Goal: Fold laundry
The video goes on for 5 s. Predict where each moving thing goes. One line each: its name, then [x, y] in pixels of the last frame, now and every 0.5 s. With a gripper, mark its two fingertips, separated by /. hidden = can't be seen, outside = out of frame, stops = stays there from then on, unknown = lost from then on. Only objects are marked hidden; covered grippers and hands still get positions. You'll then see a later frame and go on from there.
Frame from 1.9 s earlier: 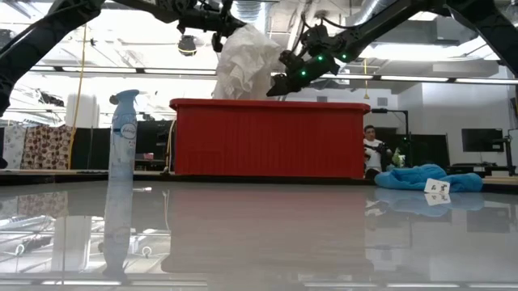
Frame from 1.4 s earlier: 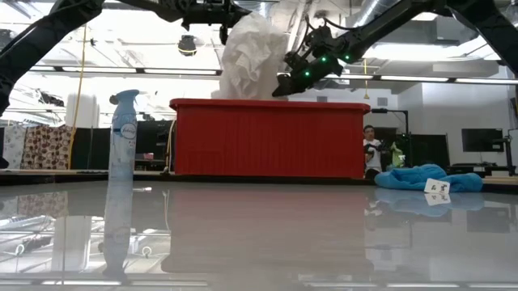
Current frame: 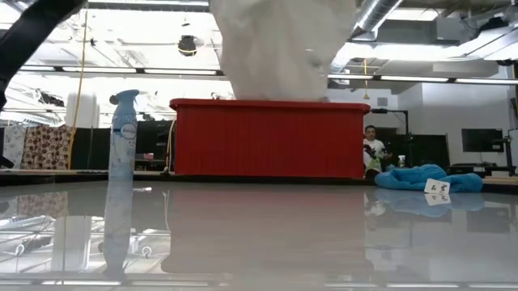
white garment: [282, 53] [290, 73] [299, 93] [300, 108] [290, 115] [303, 131] [306, 133] [306, 134] [307, 134] [308, 134] [303, 133]
robot's left gripper: outside outside outside [216, 97]/[217, 97] [206, 98]/[207, 96] [216, 80]/[220, 84] [301, 56]/[310, 52] [316, 98]/[325, 107] [321, 129]/[333, 134] [308, 155]/[310, 156] [274, 110]/[274, 110]
robot's right gripper: outside outside outside [344, 15]/[345, 14] [340, 25]/[340, 24] [340, 40]/[340, 40] [345, 49]/[345, 49] [343, 49]/[344, 49] [343, 49]/[344, 49] [344, 49]/[344, 49] [350, 53]/[350, 53]

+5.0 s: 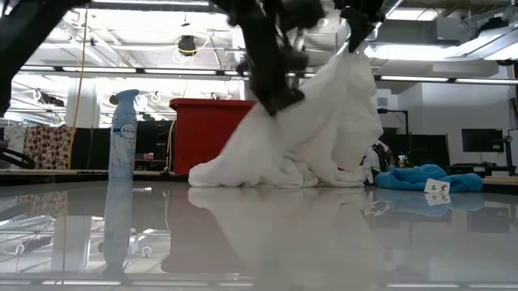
white garment: [303, 133] [308, 136] [308, 136] [308, 136] [308, 136] [308, 136] [308, 136] [305, 135] [300, 133] [281, 122] [266, 110]
robot's left gripper: [274, 110]/[274, 110] [219, 46]/[219, 46] [279, 62]/[279, 62] [317, 131]/[322, 128] [313, 165]/[325, 168] [303, 162]/[316, 168] [303, 179]/[317, 185] [298, 205]/[304, 206] [276, 153]/[277, 153] [203, 59]/[203, 59] [174, 46]/[174, 46]
robot's right gripper: [350, 53]/[350, 53] [352, 55]/[353, 55] [351, 54]/[351, 54] [351, 54]/[351, 54] [350, 54]/[350, 54] [348, 54]/[349, 54] [348, 54]/[348, 54] [347, 53]/[348, 53] [348, 54]/[348, 54] [349, 55]/[349, 54] [336, 46]/[336, 46]

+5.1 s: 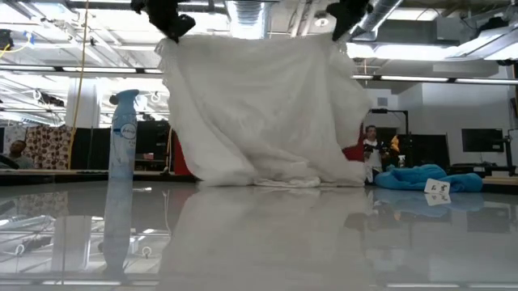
white garment: [264, 108] [247, 96] [247, 101] [257, 113] [265, 154] [273, 194] [275, 202] stops
robot's left gripper: [176, 40]/[176, 40] [173, 6]/[173, 6] [133, 2]/[133, 2] [26, 32]/[26, 32] outside outside [95, 106]/[84, 89] [126, 157]/[130, 144] [135, 178]/[140, 171] [144, 196]/[149, 191] [141, 198]/[146, 194]
robot's right gripper: [334, 41]/[334, 40] [330, 20]/[331, 19] outside outside outside outside [432, 76]/[444, 81] [394, 144]/[411, 145] [378, 166]/[395, 167] [386, 178]/[401, 179] [399, 181]/[400, 181]

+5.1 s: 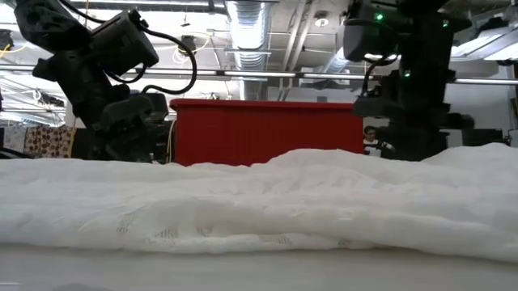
robot's left gripper: [136, 200]/[142, 197] [129, 202]/[135, 201] [116, 204]/[125, 204] [106, 201]/[118, 201] [95, 200]/[107, 202] [98, 199]/[109, 201] [98, 199]/[109, 200] [99, 199]/[110, 200] [98, 198]/[109, 200] [90, 198]/[102, 199] [148, 127]/[158, 117]
robot's right gripper: [410, 180]/[410, 180] [457, 156]/[458, 156] [494, 151]/[497, 150] [490, 148]/[501, 145] [425, 100]/[443, 100] [340, 142]/[353, 143] [327, 189]/[337, 190] [324, 168]/[325, 168] [359, 126]/[360, 126] [371, 125]/[382, 121] [350, 99]/[351, 110]

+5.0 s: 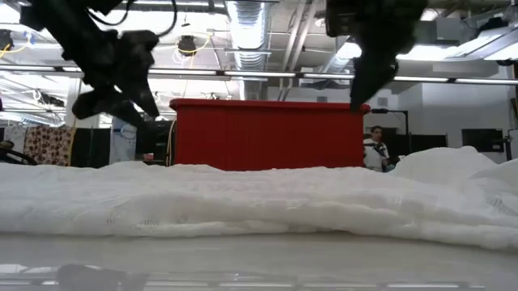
white garment: [271, 198] [271, 198] [271, 198] [271, 198] [271, 197] [271, 197] [271, 197] [272, 197] [274, 202] [277, 213] [279, 222]
robot's left gripper: [148, 127]/[158, 117] [140, 139]/[147, 130] [140, 173]/[145, 168] [140, 176]/[146, 171] [141, 176]/[147, 171] [141, 175]/[148, 171] [144, 174]/[152, 170] [143, 174]/[151, 170] [143, 174]/[151, 170] [146, 172]/[155, 168] [163, 128]/[173, 118]
robot's right gripper: [350, 99]/[351, 110] [361, 96]/[346, 119] [339, 108]/[308, 138] [363, 171]/[320, 182] [341, 199]/[321, 196] [310, 192]/[301, 190] [283, 179]/[280, 178] [299, 191]/[294, 189] [300, 159]/[300, 159] outside outside

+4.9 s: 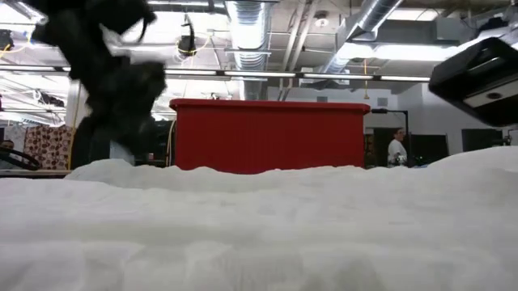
robot's left gripper: [149, 156]/[159, 148] [137, 136]/[147, 133] [112, 182]/[117, 187] [119, 192]/[121, 198] [114, 192]/[115, 198] [116, 187]/[118, 193] [141, 126]/[149, 121] [161, 127]/[169, 121] [170, 163]/[181, 156] [161, 186]/[172, 182] [141, 203]/[151, 201]
robot's right gripper: outside outside outside outside outside outside [287, 51]/[287, 60] [304, 126]/[309, 128] [311, 170]/[320, 168] [317, 190]/[323, 189] [305, 168]/[305, 168]

